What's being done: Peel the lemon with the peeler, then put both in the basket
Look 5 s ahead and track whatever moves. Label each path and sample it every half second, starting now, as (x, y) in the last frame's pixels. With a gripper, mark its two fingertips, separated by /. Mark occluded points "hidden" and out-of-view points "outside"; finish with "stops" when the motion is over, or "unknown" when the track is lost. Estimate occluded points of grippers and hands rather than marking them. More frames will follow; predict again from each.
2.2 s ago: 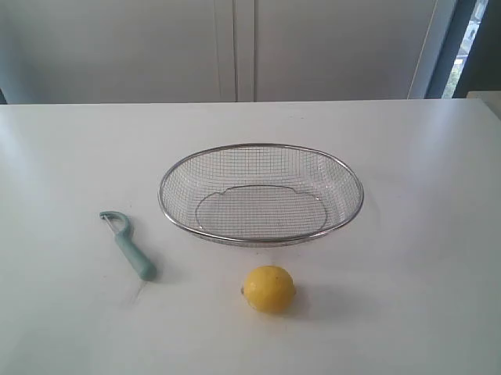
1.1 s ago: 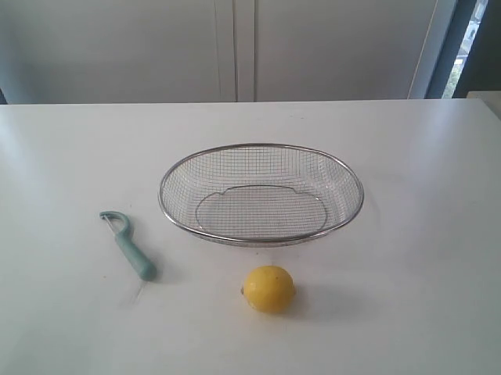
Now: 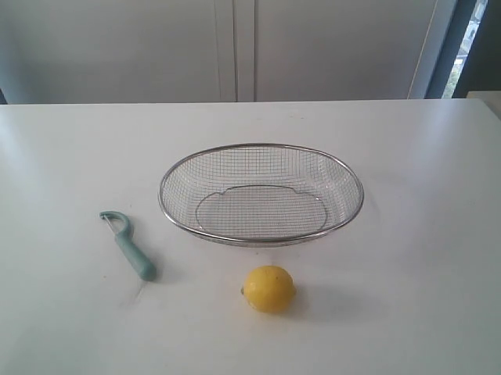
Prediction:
robot's right gripper: outside outside (436, 247)/(436, 247) (404, 241)/(404, 241) (401, 248)/(401, 248) (380, 208)/(380, 208) (332, 208)/(332, 208) (282, 231)/(282, 231) (273, 236)/(273, 236) (216, 184)/(216, 184) (116, 199)/(116, 199)

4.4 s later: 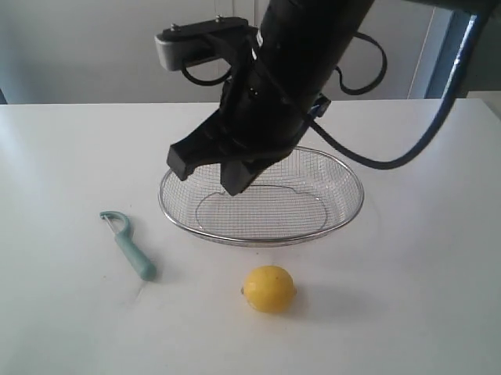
robot's right gripper: (230, 191)/(230, 191) (138, 198)/(138, 198) (116, 212)/(116, 212) (114, 228)/(114, 228) (126, 236)/(126, 236) (117, 232)/(117, 231) (98, 238)/(124, 215) (111, 242)/(140, 220) (113, 251)/(141, 231) (120, 266)/(146, 245) (124, 260)/(150, 239)

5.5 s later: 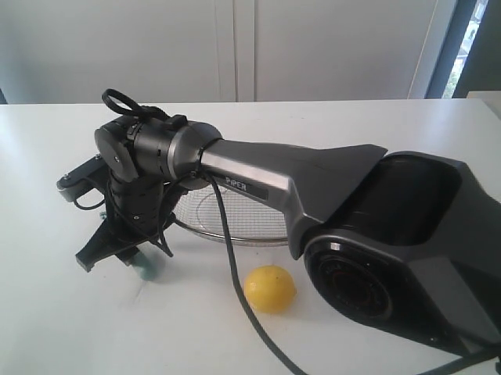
teal peeler: (128, 245) (128, 245) (128, 245) (128, 247) (117, 229) (104, 192) (116, 138) (179, 94) (268, 105) (322, 134) (377, 163)
robot's right gripper: (123, 260)/(149, 239) (117, 262)/(143, 241) (120, 268)/(145, 247) (123, 268)/(144, 250) (127, 263)/(142, 250) (104, 210)/(121, 197) (118, 156)/(137, 142) (177, 116)/(195, 102) (283, 124)/(301, 111) (410, 186)/(431, 173) (422, 186)/(442, 174)

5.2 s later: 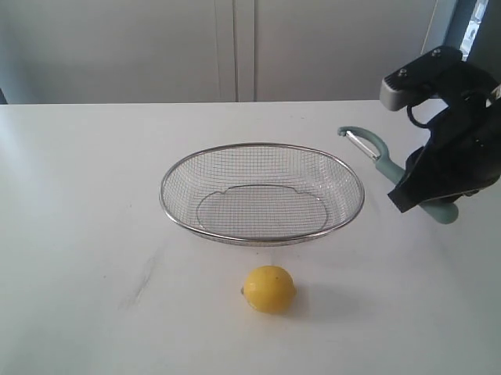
teal peeler: (398, 174) (395, 180) stops
robot's left gripper: outside outside outside outside outside outside outside outside (60, 203)/(62, 203) (118, 200)/(119, 202) (229, 273)/(231, 276)

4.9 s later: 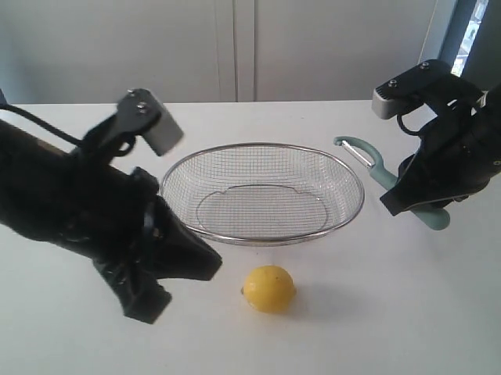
robot's left gripper: (212, 265)/(214, 268) (246, 262)/(247, 265) (260, 267)/(262, 271) (265, 266)/(266, 270) (263, 258)/(276, 320) (268, 264)/(280, 324) (274, 254)/(285, 314) (274, 255)/(285, 315) (268, 270)/(278, 329) (266, 280)/(275, 334) (267, 282)/(275, 330)

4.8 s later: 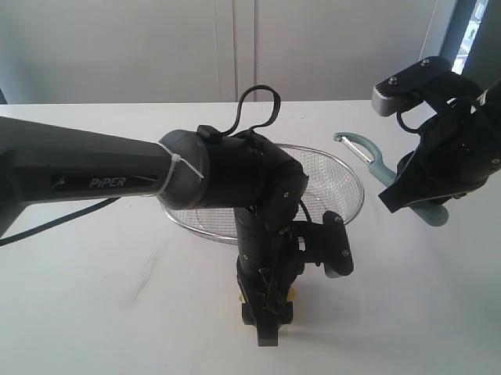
teal peeler: (391, 179) (391, 179) (391, 179) (391, 178) (391, 178) (387, 176) (351, 168) (276, 182) (229, 205) (216, 216) (211, 223)
yellow lemon: (268, 293) (266, 295) (265, 259) (196, 200) (149, 160) (163, 133) (165, 128) (166, 119) (167, 113) (172, 142) (174, 155)
robot's left gripper: (266, 280)/(275, 334) (265, 283)/(273, 331) (261, 247)/(276, 297) (207, 187)/(217, 239) (161, 162)/(159, 201) (188, 133)/(184, 168) (187, 125)/(187, 159) (187, 118)/(191, 148) (179, 115)/(195, 147) (177, 134)/(196, 174) (180, 151)/(197, 190)
robot's right gripper: (392, 202)/(408, 191) (392, 202)/(408, 191) (392, 202)/(408, 191) (392, 202)/(408, 191) (392, 200)/(408, 190) (392, 200)/(408, 190) (342, 179)/(360, 176) (258, 196)/(277, 194) (215, 227)/(234, 228) (202, 232)/(222, 234) (197, 238)/(217, 241)

